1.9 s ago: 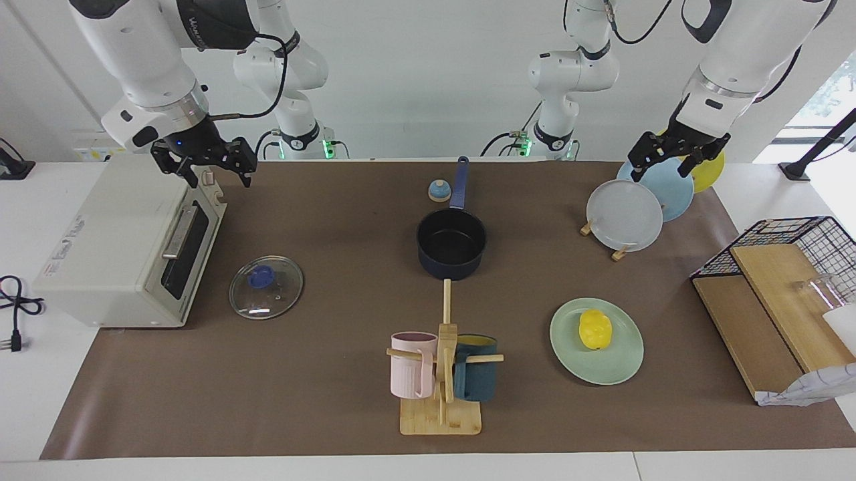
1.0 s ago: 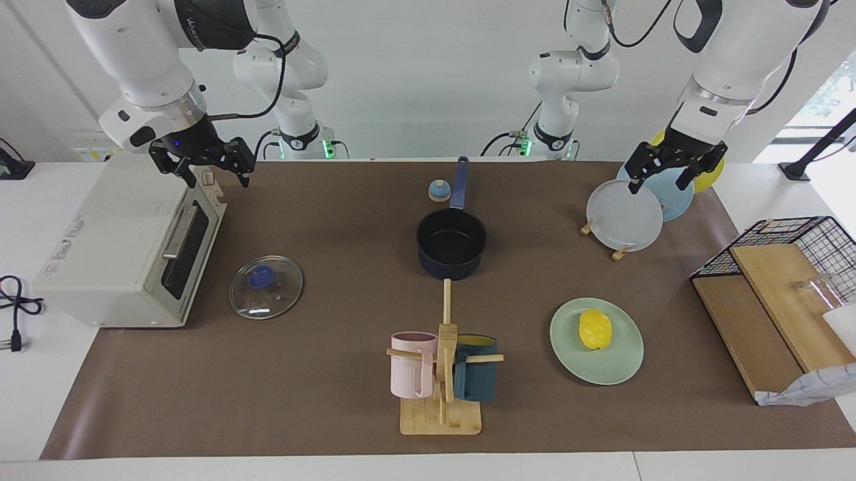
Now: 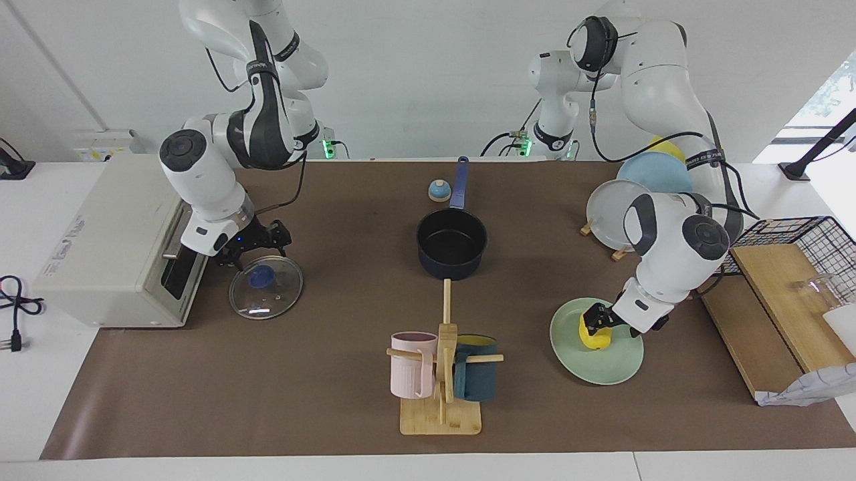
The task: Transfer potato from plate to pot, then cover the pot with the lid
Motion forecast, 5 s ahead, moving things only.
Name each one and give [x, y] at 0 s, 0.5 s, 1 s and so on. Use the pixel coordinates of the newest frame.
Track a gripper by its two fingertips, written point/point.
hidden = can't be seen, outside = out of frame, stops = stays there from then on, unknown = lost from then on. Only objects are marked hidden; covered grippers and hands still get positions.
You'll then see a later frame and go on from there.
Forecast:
yellow potato: [595, 329] [595, 330] [595, 330] [597, 331] [581, 283] [500, 240] [456, 234] [454, 239] stops
glass lid with blue knob: [265, 286] [265, 286] [264, 286] [263, 286] [263, 286] [264, 286] [262, 273] [256, 247] [269, 231] [270, 230] [299, 229]
robot's left gripper: [593, 333]/[631, 334] [583, 333]/[622, 335] [579, 334]/[617, 336] [584, 336]/[610, 338] [587, 300]/[615, 301] [474, 229]/[502, 230] [445, 236]/[469, 237] [440, 242]/[463, 244] [435, 245]/[458, 246] [433, 245]/[459, 246] [480, 220]/[520, 217]
robot's right gripper: [242, 267]/[282, 255] [245, 277]/[283, 264] [240, 280]/[275, 269] [244, 281]/[275, 271] [244, 283]/[276, 273] [249, 284]/[275, 275] [249, 281]/[275, 272] [238, 246]/[267, 237] [252, 224]/[282, 216] stops

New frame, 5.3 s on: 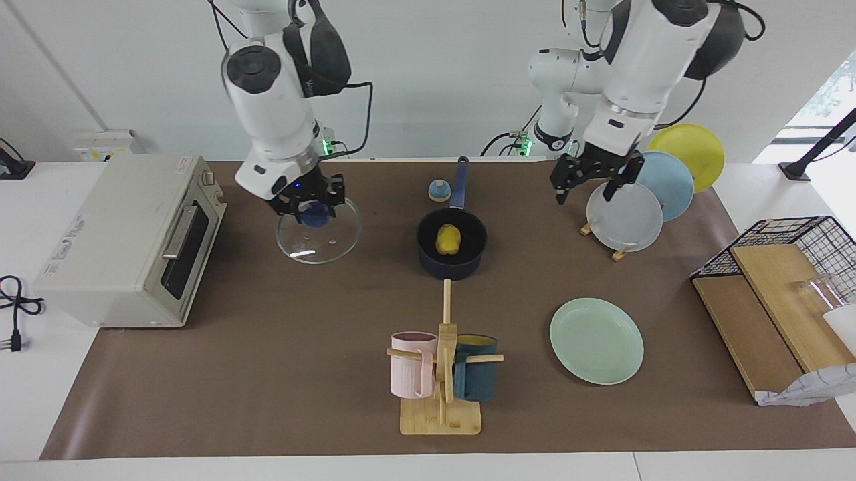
glass lid with blue knob: [318, 228] [433, 223] [452, 232] stops
robot's left gripper: [564, 202]/[606, 199] [632, 196]/[675, 194] [639, 180]/[684, 177] [644, 185]/[689, 181] stops
robot's right gripper: [304, 220]/[334, 215] [418, 214]/[445, 209] [440, 225]/[466, 220] [445, 229]/[470, 224] [445, 229]/[469, 225] [442, 228]/[467, 224] [441, 228]/[465, 224] [435, 228]/[469, 223] [430, 227]/[468, 222] [368, 204]/[412, 204] [247, 178]/[296, 179]

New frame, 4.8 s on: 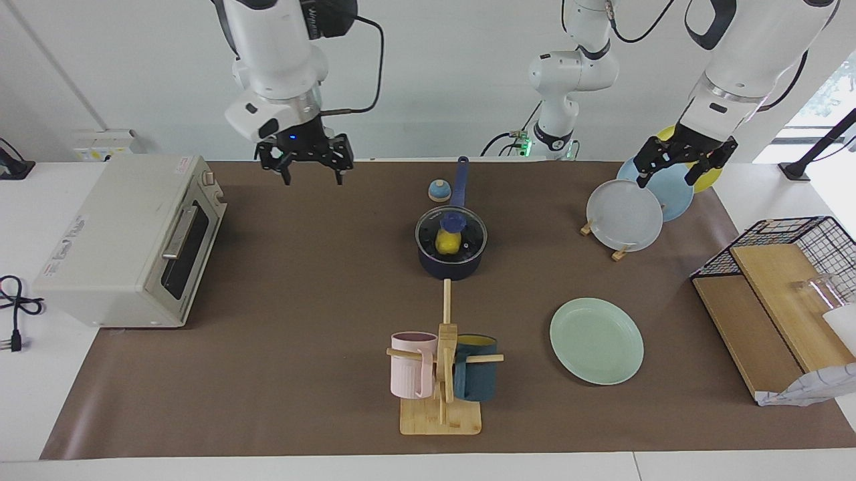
robot's right gripper: [291, 182]/[339, 182] [229, 176]/[278, 178] [212, 186]/[261, 188] [208, 187]/[257, 189] [206, 187]/[255, 190] [200, 187]/[248, 190] stops

